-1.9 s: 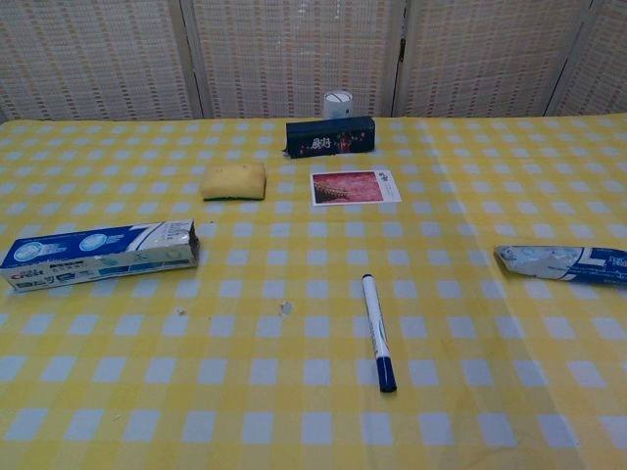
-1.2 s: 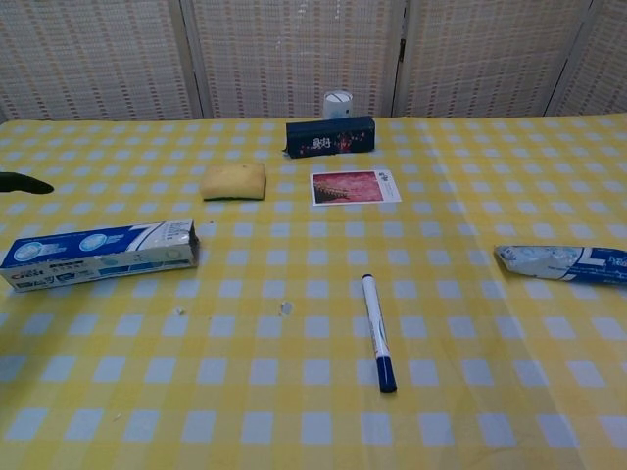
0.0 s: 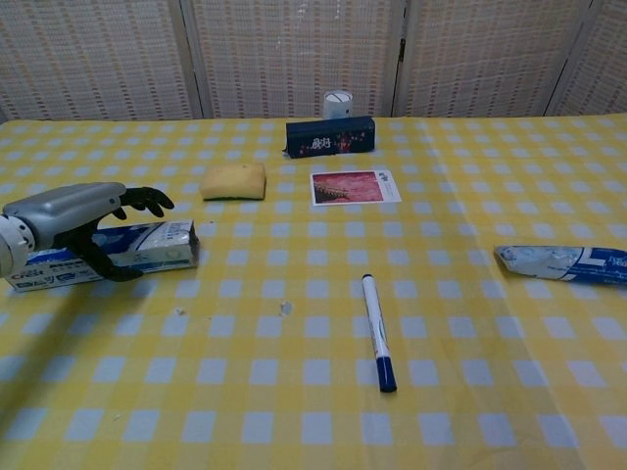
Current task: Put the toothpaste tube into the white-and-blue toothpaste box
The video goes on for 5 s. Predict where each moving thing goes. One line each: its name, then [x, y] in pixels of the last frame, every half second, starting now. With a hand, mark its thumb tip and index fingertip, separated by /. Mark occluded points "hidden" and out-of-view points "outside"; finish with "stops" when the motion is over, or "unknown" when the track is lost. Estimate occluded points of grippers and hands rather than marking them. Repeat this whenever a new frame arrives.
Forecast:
white-and-blue toothpaste box: [101, 256] [99, 254] [99, 254] [97, 259] [93, 261] [99, 271] [87, 265] [81, 258] [76, 249] [72, 243] [69, 237]
left robot hand: [143, 273]/[173, 207] [132, 260]/[153, 213] [130, 266]/[151, 221] [133, 265]/[146, 227] [130, 267]/[141, 225] [138, 280]/[154, 228] [129, 273]/[145, 220] [124, 267]/[139, 213] [118, 255]/[131, 203] [113, 249]/[127, 197] [108, 244]/[122, 192]
right robot hand: outside outside outside outside outside [625, 289]/[590, 245] [566, 282]/[534, 236] [559, 267]/[537, 229] [549, 271]/[533, 239] [548, 276]/[537, 245] [545, 277]/[544, 251]

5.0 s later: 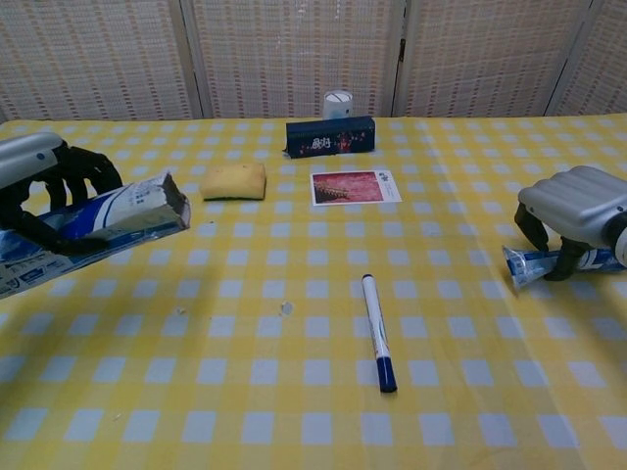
white-and-blue toothpaste box: [69, 237] [65, 230] [65, 222] [91, 218] [125, 218] [167, 238] [189, 212] [190, 169] [191, 149] [189, 146] [189, 132]
blue toothpaste tube: [577, 261] [562, 245] [545, 232] [490, 156] [411, 76] [315, 14] [306, 24] [290, 41] [260, 76] [243, 92] hidden
left robot hand: [108, 244]/[122, 192] [104, 237]/[115, 183] [100, 232]/[111, 178] [121, 223]/[129, 165] [155, 221]/[160, 153] [193, 238]/[197, 165] [213, 211]/[211, 136] [211, 168]/[199, 93] [211, 149]/[197, 71] [213, 145]/[198, 65] [207, 132]/[186, 51]
right robot hand: [545, 277]/[544, 251] [532, 260]/[536, 234] [516, 240]/[530, 209] [469, 143]/[467, 127] [405, 24]/[398, 22] [319, 0]/[313, 0] [316, 0]/[312, 0] [325, 0]/[317, 0] [298, 5]/[295, 0] [277, 16]/[277, 0] [285, 0]/[269, 0]

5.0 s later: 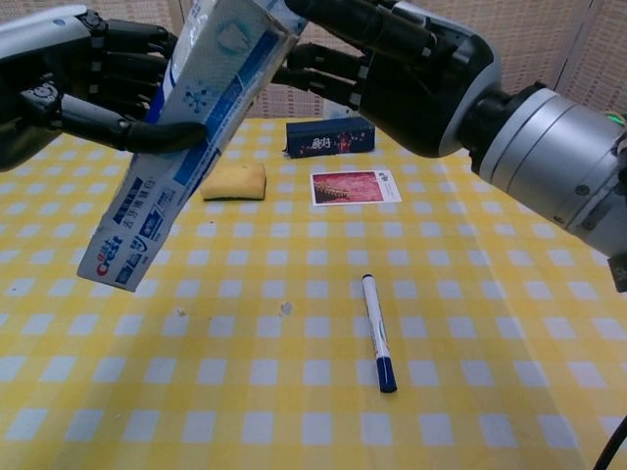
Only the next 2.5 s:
white-and-blue toothpaste box: [189, 132] [174, 100] [160, 154] [154, 201] [160, 256] [172, 292]
left robot hand: [207, 132]/[186, 51] [192, 91]/[168, 5] [182, 162]/[173, 83] [177, 211]/[180, 145] [187, 270]/[200, 216] [200, 310]/[229, 221]
right robot hand: [285, 0]/[269, 0] [304, 0]/[279, 0] [404, 67]/[383, 17] [517, 193]/[462, 103] [601, 244]/[561, 138] [625, 248]/[614, 141]

